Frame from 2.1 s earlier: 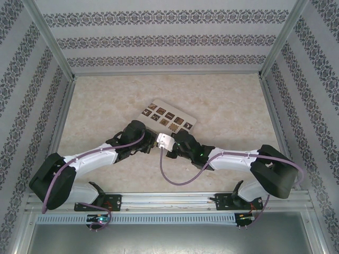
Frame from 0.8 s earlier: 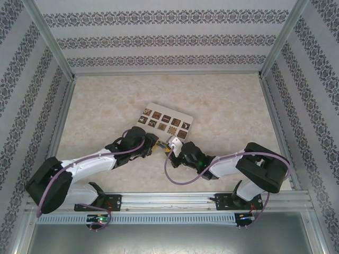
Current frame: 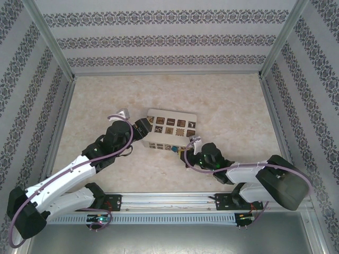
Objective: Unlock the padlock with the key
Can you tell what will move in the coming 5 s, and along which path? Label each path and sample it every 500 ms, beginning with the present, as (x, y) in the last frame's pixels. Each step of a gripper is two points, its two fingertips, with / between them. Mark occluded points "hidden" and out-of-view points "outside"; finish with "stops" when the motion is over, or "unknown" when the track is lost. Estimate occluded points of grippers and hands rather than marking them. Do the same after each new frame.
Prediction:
beige box with cookie pictures: (170, 130) (171, 130) (170, 130) (170, 130) (170, 130) (170, 130) (168, 128) (164, 125) (162, 124) stops
small blue padlock: (174, 149) (174, 151) (171, 152) (169, 152) (168, 152) (168, 152) (168, 150) (169, 146) (169, 142) stops
small silver key: (179, 152) (178, 156) (172, 156) (167, 157) (166, 157) (166, 157) (166, 154) (166, 150) (167, 147) stops
robot's left gripper: (138, 126)/(148, 121) (135, 123)/(148, 119) (130, 122)/(145, 119) (120, 118)/(137, 114) (128, 122)/(142, 116) (142, 123)/(154, 119) (145, 131)/(153, 127) (143, 137)/(150, 133) (137, 133)/(146, 130) (142, 124)/(149, 121) (152, 126)/(159, 123)
robot's right gripper: (179, 152)/(179, 152) (180, 156)/(180, 156) (179, 155)/(182, 155) (182, 150)/(191, 148) (181, 153)/(192, 152) (180, 154)/(191, 154) (176, 148)/(187, 148) (173, 134)/(184, 134) (176, 132)/(186, 132) (173, 139)/(181, 138) (167, 140)/(174, 139)

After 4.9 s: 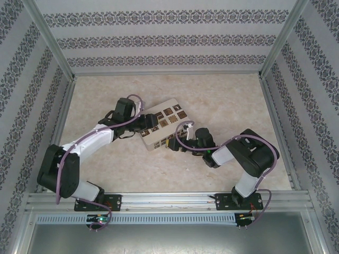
small blue padlock: (169, 142) (169, 142) (169, 143) (168, 144) (168, 144) (168, 144) (168, 143) (170, 140) (172, 137) (174, 135) (177, 135)
small silver key: (167, 147) (167, 147) (166, 147) (166, 148) (167, 149) (167, 149) (166, 148) (167, 144) (169, 141) (171, 139) (175, 139)
robot's right gripper: (167, 141)/(174, 140) (167, 139)/(173, 138) (166, 140)/(170, 139) (167, 141)/(170, 141) (168, 141)/(168, 141) (169, 140)/(170, 140) (170, 139)/(170, 139) (171, 136)/(171, 136) (173, 132)/(173, 132) (177, 130)/(177, 130) (181, 131)/(181, 131)

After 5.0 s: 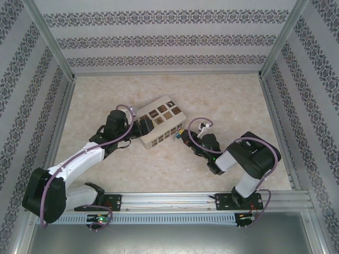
small blue padlock: (177, 135) (180, 135) (182, 135) (192, 130) (202, 121) (203, 116) (202, 112) (201, 117) stops
small silver key: (175, 139) (177, 139) (179, 140) (190, 135) (200, 126) (202, 121) (201, 117) (201, 123) stops
robot's left gripper: (146, 128)/(154, 125) (126, 125)/(138, 121) (108, 119)/(128, 123) (111, 129)/(130, 138) (117, 131)/(133, 142) stops
robot's right gripper: (181, 131)/(181, 131) (183, 130)/(183, 130) (185, 131)/(186, 131) (193, 125)/(193, 125) (205, 117)/(205, 117) (198, 106)/(198, 106) (201, 109)/(201, 109) (200, 114)/(200, 114) (200, 114)/(202, 115) (197, 112)/(211, 113) (201, 117)/(217, 117)

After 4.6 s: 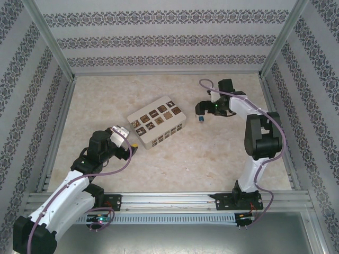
robot's left gripper: (119, 132)/(135, 144) (119, 131)/(135, 144) (119, 131)/(134, 144) (119, 132)/(135, 144) (119, 132)/(135, 144) (119, 132)/(135, 145) (119, 132)/(135, 145) (117, 132)/(133, 144) (102, 126)/(122, 132) (99, 135)/(118, 137) (102, 125)/(120, 127)
robot's right gripper: (198, 112)/(213, 113) (202, 117)/(218, 117) (213, 119)/(232, 119) (223, 124)/(243, 126) (223, 126)/(242, 127) (222, 121)/(240, 121) (219, 122)/(238, 122) (221, 112)/(240, 114) stops

